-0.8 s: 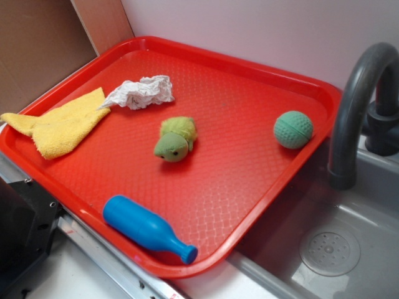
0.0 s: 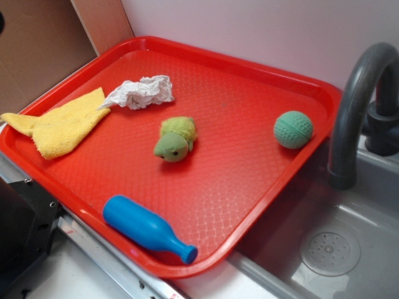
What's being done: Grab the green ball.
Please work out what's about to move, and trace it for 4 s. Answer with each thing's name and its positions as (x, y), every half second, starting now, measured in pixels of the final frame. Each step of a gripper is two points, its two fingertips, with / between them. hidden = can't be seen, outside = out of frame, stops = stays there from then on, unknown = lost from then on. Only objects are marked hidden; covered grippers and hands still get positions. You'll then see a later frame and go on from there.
green dimpled ball: (293, 130) (293, 130) (293, 130) (295, 130) (297, 130) (300, 130) (296, 131) (285, 132) (225, 98)
robot's right gripper: outside/(2, 37) (61, 28)/(72, 59) (163, 46)/(161, 82) (245, 70)/(231, 104) (282, 104)/(259, 138) (304, 134)/(280, 167) (320, 146)/(300, 172) (297, 152)/(290, 172) (210, 110)/(215, 122)

